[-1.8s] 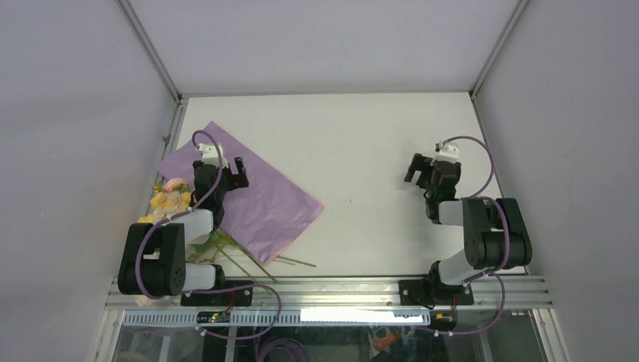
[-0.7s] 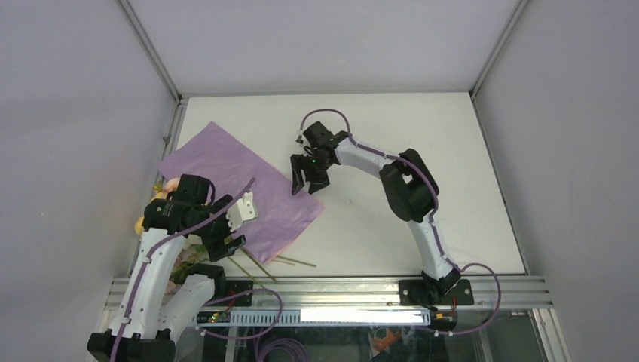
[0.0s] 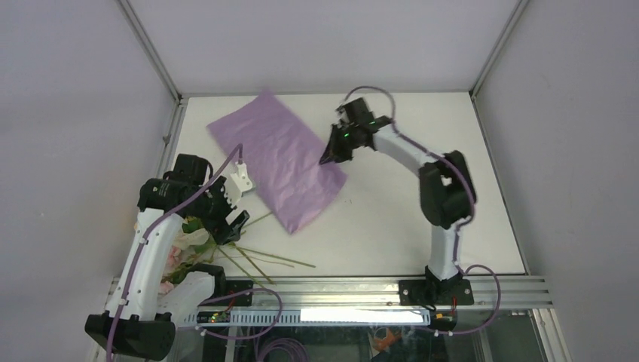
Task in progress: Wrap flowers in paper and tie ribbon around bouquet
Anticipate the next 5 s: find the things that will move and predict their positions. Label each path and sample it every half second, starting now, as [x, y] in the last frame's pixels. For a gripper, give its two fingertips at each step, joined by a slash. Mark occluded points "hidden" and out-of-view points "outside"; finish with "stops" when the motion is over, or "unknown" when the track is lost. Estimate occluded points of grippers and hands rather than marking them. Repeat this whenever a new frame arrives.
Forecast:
purple and pink wrapping paper: [279, 160] [343, 115] [348, 122] [373, 142] [374, 148] [366, 154] [349, 165] [325, 177] [318, 184] [325, 185] [345, 179]
robot's left gripper: [225, 215]/[239, 238] [248, 188]/[263, 207] [310, 166]/[320, 199] [318, 152]/[327, 171] [307, 150]/[315, 166] [315, 156]/[315, 157] [305, 166]/[306, 166] [265, 176]/[266, 176] [265, 173]/[266, 172] [267, 173]/[267, 172] [293, 175]/[293, 175]
robot's right gripper: [321, 162]/[321, 162] [370, 134]/[370, 134] [346, 142]/[346, 142] [350, 138]/[350, 138] [353, 136]/[353, 136] [349, 139]/[351, 141] [406, 167]/[431, 185] [384, 189]/[405, 207] [364, 176]/[380, 191] [348, 157]/[360, 175] [384, 139]/[384, 139]

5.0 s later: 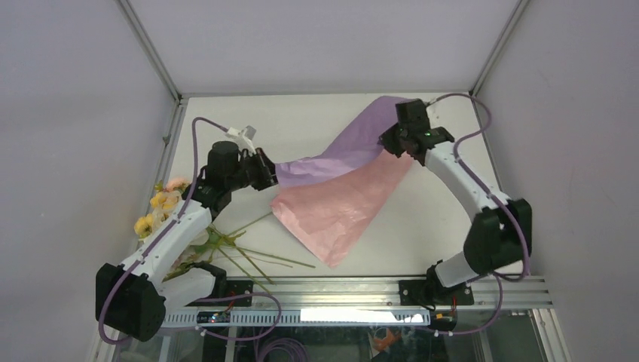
purple and pink wrapping paper: [342, 181] [379, 154] [361, 172] [344, 186] stops
white flower stem: [238, 247] [238, 247] [238, 247] [238, 247] [238, 247] [238, 247] [238, 247] [238, 247] [238, 247] [236, 244] [227, 234]
cream ribbon: [184, 239] [184, 239] [184, 239] [184, 239] [184, 239] [184, 239] [184, 239] [184, 239] [184, 239] [183, 238] [176, 226]
robot's left gripper: [289, 175]/[290, 175] [317, 165]/[317, 164] [292, 165]/[292, 165] [270, 158]/[270, 158] [254, 182]/[264, 165] [228, 167]/[249, 163] [204, 223]/[217, 239] [208, 209]/[224, 219] [174, 201]/[207, 198] stops
robot's right gripper: [380, 142]/[380, 142] [415, 102]/[415, 102] [358, 112]/[361, 113] [348, 113]/[373, 117] [383, 183]/[390, 185] [411, 195]/[411, 195] [429, 161]/[429, 161] [307, 181]/[314, 177] [254, 242]/[260, 232] [250, 249]/[252, 245] [249, 241]/[249, 241]

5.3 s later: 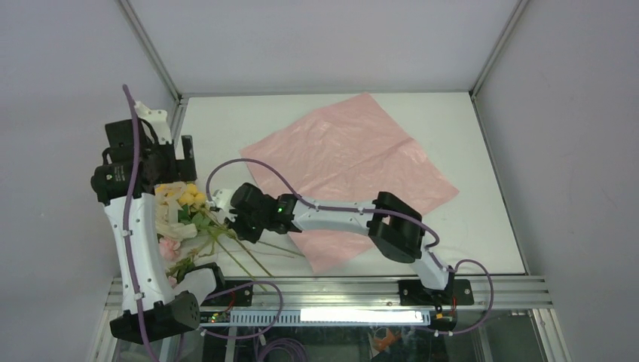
white flower stem: [218, 226] [216, 150] [231, 178] [262, 186] [270, 166] [311, 100] [338, 144] [346, 151] stops
cream ribbon: [171, 212] [170, 107] [200, 143] [220, 172] [220, 186] [210, 195] stops
robot's left gripper: [156, 173]/[194, 170] [127, 136]/[173, 136] [150, 149]/[189, 151] [177, 176]/[207, 175] [162, 165]/[196, 159] [154, 156]/[189, 150] [167, 170]/[198, 163] [171, 187]/[203, 183] [167, 197]/[199, 190] [165, 202]/[198, 192] [162, 196]/[195, 187]
robot's right gripper: [240, 235]/[240, 235] [236, 174]/[236, 174] [242, 199]/[242, 199] [288, 188]/[288, 188] [290, 171]/[290, 171] [302, 135]/[302, 135] [345, 160]/[345, 160] [334, 160]/[351, 163] [237, 231]/[245, 224] [240, 244]/[246, 238] [233, 232]/[233, 232]

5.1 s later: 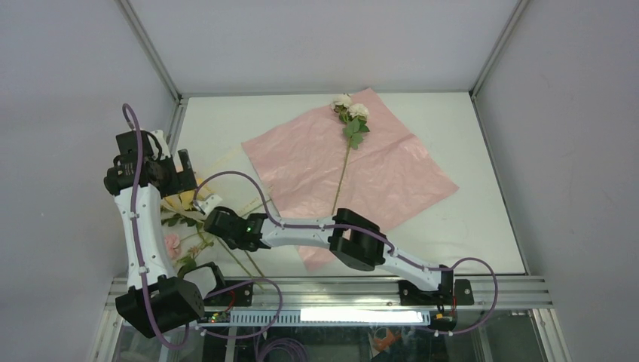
yellow flower stem: [200, 218] [213, 162] [205, 186] [231, 199] [237, 209] [236, 209] [240, 209] [248, 206] [254, 203] stops
cream ribbon: [208, 195] [212, 156] [208, 168] [214, 181] [220, 193] [218, 187] [215, 174] [218, 174] [220, 182] stops
robot's left gripper: [161, 196]/[194, 186] [129, 154]/[170, 146] [166, 180]/[196, 173] [190, 188]/[214, 202] [225, 197]/[233, 218] [233, 201]/[233, 201] [188, 121]/[188, 122] [181, 138]/[206, 150] [227, 177]/[241, 190] [230, 171]/[238, 176] [241, 179]/[242, 180]
robot's right gripper: [234, 232]/[234, 232] [240, 163]/[240, 163] [232, 180]/[232, 180] [257, 193]/[257, 193] [270, 211]/[270, 211] [267, 209]/[267, 209] [273, 212]/[273, 212] [280, 202]/[280, 202] stops

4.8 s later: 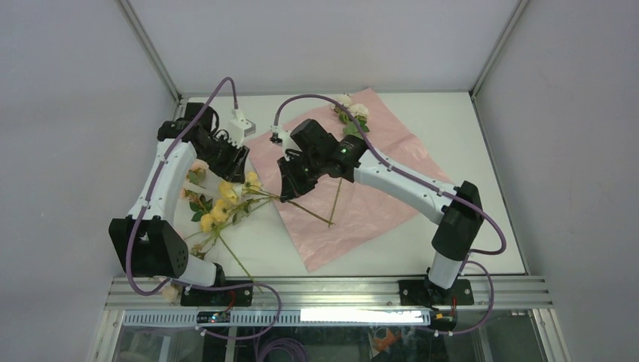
purple and pink wrapping paper: [344, 177] [344, 177] [344, 177] [344, 177] [344, 172] [343, 168] stops
yellow flower stem: [254, 203] [254, 200] [268, 187] [314, 133] [347, 115] [356, 134] stops
pink rose stem: [210, 236] [210, 236] [210, 237] [210, 238] [210, 238] [210, 238] [210, 236] [210, 238] [210, 238] [208, 233] [181, 207]
cream ribbon: [220, 183] [222, 177] [199, 153] [194, 146] [199, 149] [206, 153] stops
robot's left gripper: [236, 175]/[244, 181] [234, 160]/[234, 160] [135, 72]/[136, 73] [164, 101]/[165, 101] [173, 106]/[174, 106] [159, 110]/[190, 117] [203, 161]/[219, 173] [235, 216]/[240, 225] [235, 213]/[239, 222] [233, 217]/[234, 218] [211, 175]/[212, 176]
robot's right gripper: [283, 199]/[283, 199] [285, 200]/[285, 200] [293, 202]/[293, 202] [320, 139]/[320, 139] [353, 129]/[353, 129] [341, 155]/[357, 155] [285, 176]/[297, 171] [297, 194]/[309, 191] [303, 194]/[315, 190] [307, 191]/[319, 187] [309, 171]/[322, 168]

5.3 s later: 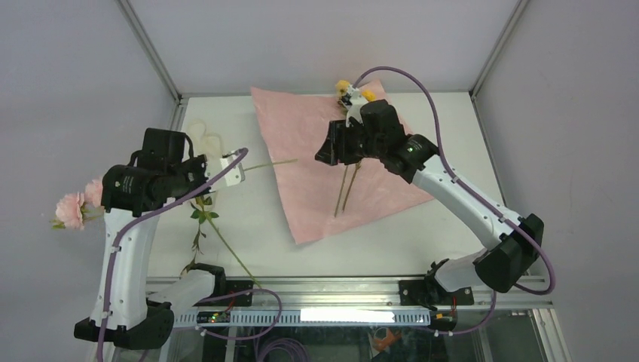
pink rose stem: [160, 188] [175, 184] [178, 181] [226, 170] [304, 151] [340, 143] stops
thin stem with pale bud: [202, 233] [202, 235] [202, 235] [207, 234] [217, 231] [222, 230] [221, 228] [217, 203] [220, 180] [231, 174] [235, 169]
robot's left gripper: [196, 182]/[197, 183] [208, 189]/[208, 190] [211, 187]/[211, 188] [212, 160]/[213, 197] [206, 190]/[217, 219] [212, 218]/[224, 239] [221, 224]/[227, 233] [224, 213]/[224, 214] [214, 185]/[213, 186] [238, 172]/[237, 172] [244, 162]/[243, 162]
robot's right gripper: [317, 157]/[329, 155] [268, 165]/[282, 159] [234, 208]/[239, 205] [269, 178]/[269, 178] [332, 142]/[332, 142] [338, 155]/[356, 156] [346, 159]/[365, 160] [346, 158]/[364, 158] [327, 118]/[348, 119] [250, 170]/[268, 171] [244, 173]/[257, 174]

